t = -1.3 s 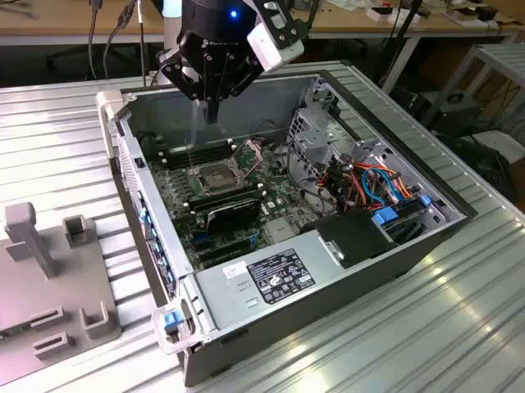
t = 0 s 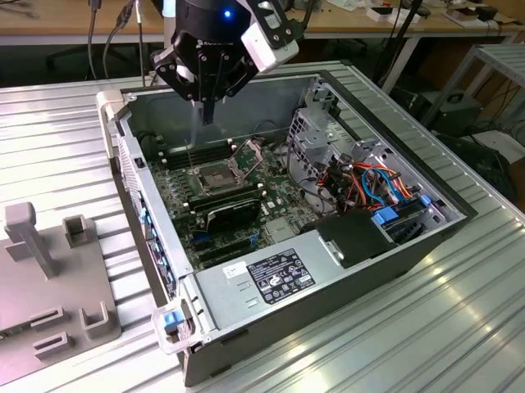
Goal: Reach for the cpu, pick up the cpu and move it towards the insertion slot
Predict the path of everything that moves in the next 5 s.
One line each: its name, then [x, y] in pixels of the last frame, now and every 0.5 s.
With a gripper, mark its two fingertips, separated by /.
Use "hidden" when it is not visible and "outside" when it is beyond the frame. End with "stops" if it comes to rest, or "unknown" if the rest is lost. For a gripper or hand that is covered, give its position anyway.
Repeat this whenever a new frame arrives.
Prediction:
black robot gripper: [205, 124]/[211, 124] [202, 124]/[208, 124] [200, 125]/[205, 124] [197, 125]/[202, 124] [195, 125]/[200, 125] [193, 126]/[199, 125] [192, 126]/[197, 126] [189, 127]/[195, 126] [187, 127]/[193, 126] [185, 127]/[191, 126] [183, 128]/[188, 127]

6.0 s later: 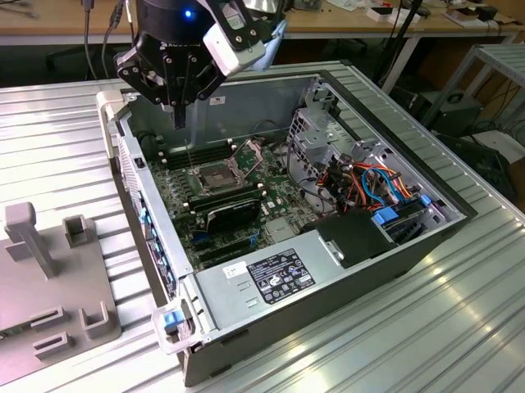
black robot gripper: [177, 129]/[183, 128] [174, 129]/[180, 128] [172, 129]/[177, 128] [169, 130]/[175, 129] [167, 130]/[173, 129] [165, 130]/[171, 129] [162, 131]/[168, 130] [159, 132]/[165, 131] [157, 132]/[163, 131] [155, 133]/[161, 132] [152, 133]/[158, 132]

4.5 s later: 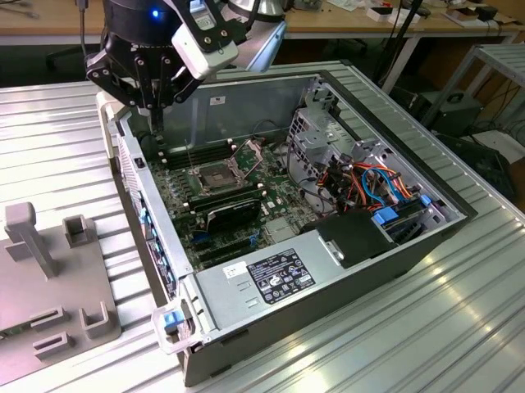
black robot gripper: [155, 133]/[161, 132] [152, 133]/[158, 132] [150, 133]/[156, 133] [147, 134]/[154, 133] [145, 134]/[152, 133] [143, 135]/[149, 134] [139, 135]/[146, 134] [135, 136]/[142, 135] [131, 137]/[138, 136] [127, 138]/[134, 136] [123, 139]/[130, 137]

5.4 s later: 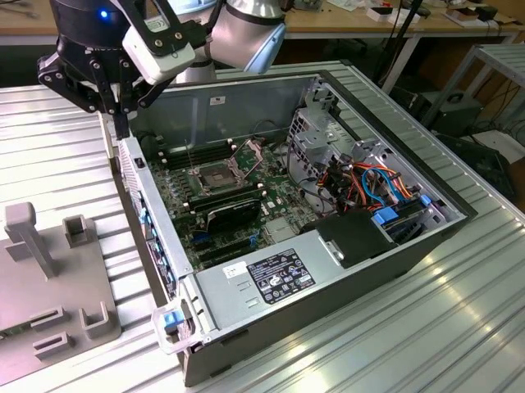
black robot gripper: [120, 139]/[126, 138] [116, 140]/[123, 138] [113, 141]/[120, 139] [110, 141]/[116, 140] [107, 142]/[114, 140] [104, 143]/[111, 141] [101, 143]/[108, 141] [98, 144]/[105, 142] [95, 144]/[102, 143] [91, 145]/[98, 143] [88, 145]/[96, 144]

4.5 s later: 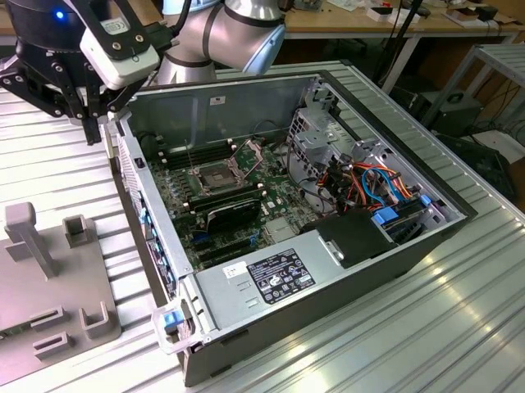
black robot gripper: [91, 145]/[98, 143] [88, 145]/[96, 144] [86, 146]/[94, 144] [83, 146]/[91, 145] [80, 147]/[87, 145] [75, 148]/[83, 146] [72, 149]/[79, 147] [69, 149]/[76, 148] [66, 150]/[73, 148] [63, 151]/[71, 149] [60, 151]/[68, 150]

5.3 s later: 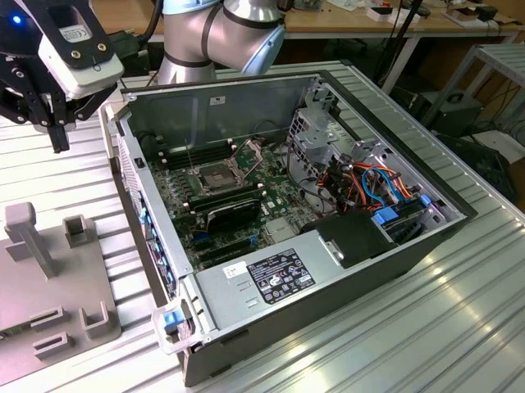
black robot gripper: [58, 152]/[66, 150] [55, 153]/[63, 150] [53, 153]/[61, 151] [51, 154]/[59, 151] [49, 154]/[58, 152] [48, 155]/[56, 152] [46, 155]/[55, 153] [45, 155]/[53, 153] [41, 156]/[49, 154] [35, 158]/[43, 155] [29, 159]/[38, 156]

